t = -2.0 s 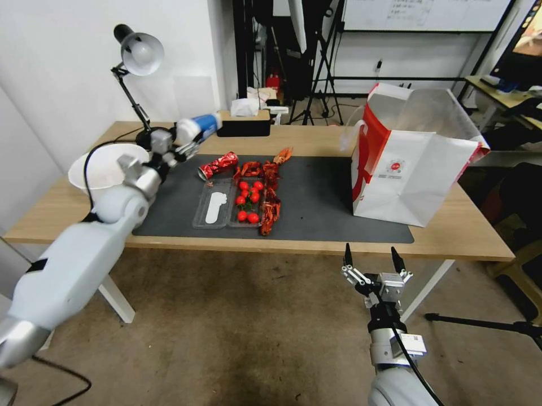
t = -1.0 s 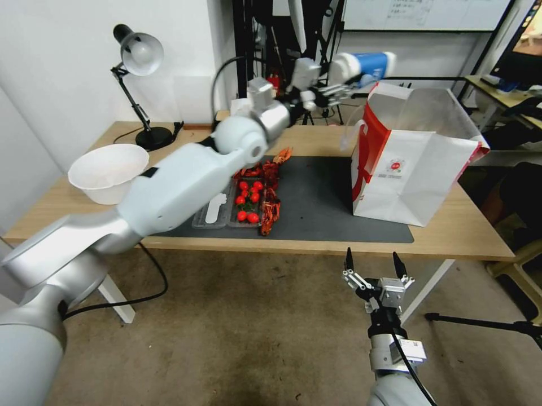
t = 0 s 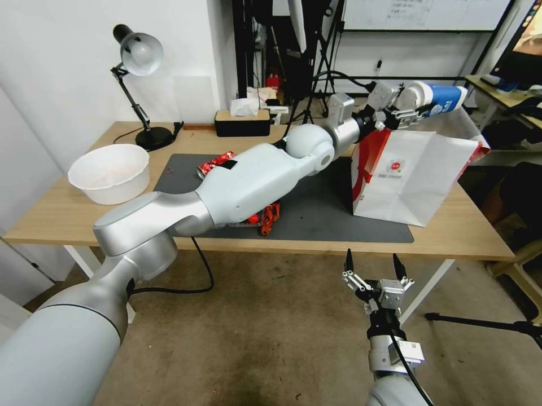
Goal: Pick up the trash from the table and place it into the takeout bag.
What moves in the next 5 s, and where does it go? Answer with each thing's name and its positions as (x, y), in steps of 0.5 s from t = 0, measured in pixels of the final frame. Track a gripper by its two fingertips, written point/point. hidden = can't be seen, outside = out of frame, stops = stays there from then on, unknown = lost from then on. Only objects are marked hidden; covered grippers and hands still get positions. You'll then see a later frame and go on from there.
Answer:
robot's left gripper: (410, 88)/(435, 102) (398, 89)/(434, 109) (386, 69)/(424, 85) (243, 57)/(277, 65) (143, 91)/(180, 98) (128, 138)/(167, 143) (112, 180)/(152, 182) (117, 216)/(155, 219) (120, 229)/(158, 233) (124, 234)/(162, 239) (160, 190)/(193, 198)

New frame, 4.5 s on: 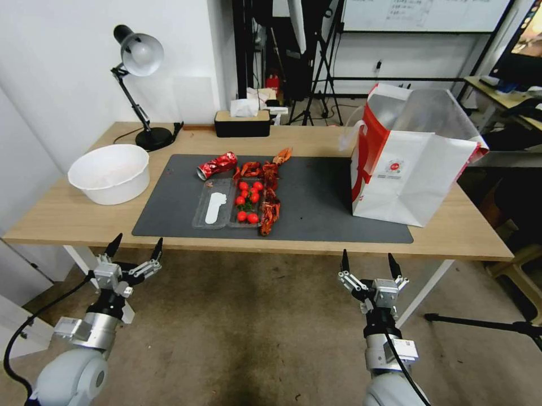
crushed red soda can: (218, 165) (218, 165) (218, 165) (218, 165) (218, 165) (217, 164) (216, 161) (277, 101) (383, 60) (453, 71) hidden
robot's left gripper: (124, 234)/(162, 239) (160, 190)/(193, 198) (183, 171)/(210, 178) (197, 167)/(222, 173) (196, 161)/(220, 168) (200, 166)/(217, 171) (202, 159)/(215, 163) (256, 100)/(270, 106) (359, 59)/(377, 69) (419, 81)/(438, 93) (407, 90)/(430, 107)

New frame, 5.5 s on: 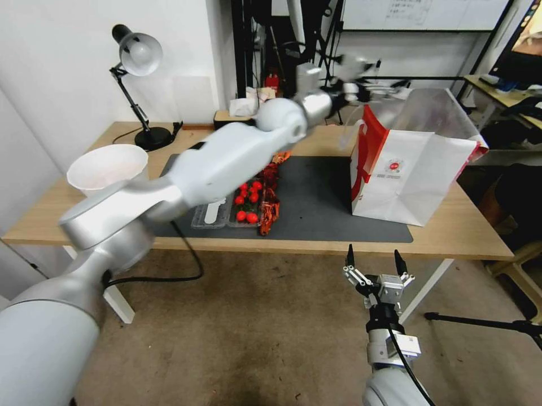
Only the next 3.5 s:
robot's left gripper: (372, 65)/(406, 79) (280, 91)/(308, 101) (231, 118)/(258, 127) (177, 143)/(208, 154) (127, 175)/(164, 180) (114, 222)/(152, 227) (120, 237)/(158, 243) (122, 240)/(160, 247)

